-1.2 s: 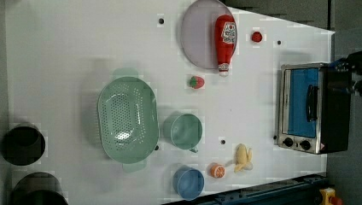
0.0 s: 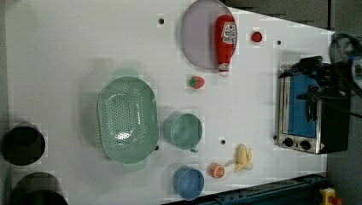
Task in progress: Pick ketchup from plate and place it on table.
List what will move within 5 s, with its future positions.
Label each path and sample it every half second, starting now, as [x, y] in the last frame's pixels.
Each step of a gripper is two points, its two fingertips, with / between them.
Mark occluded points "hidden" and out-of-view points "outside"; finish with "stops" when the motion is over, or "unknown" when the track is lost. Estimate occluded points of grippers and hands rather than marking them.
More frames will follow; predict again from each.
red ketchup bottle: [225, 42] [225, 42] [225, 42] [225, 42] [225, 42] [225, 40] [225, 41] [256, 55] [277, 75] [281, 97] [248, 110]
black two-finger gripper: [279, 77]/[296, 97] [256, 67]/[274, 83] [238, 61]/[256, 71] [225, 55]/[243, 61] [218, 44]/[236, 48] [214, 40]/[231, 43] [215, 40]/[231, 43] [246, 51]/[263, 55] [267, 70]/[284, 74] [270, 91]/[288, 95] [238, 106]/[254, 109]

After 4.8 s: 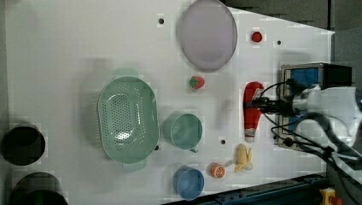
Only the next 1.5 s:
red ketchup bottle: [253, 110] [240, 111] [236, 110] [235, 110]
black two-finger gripper: [243, 105]/[259, 108] [231, 107]/[246, 110] [245, 95]/[261, 103] [289, 78]/[304, 97]

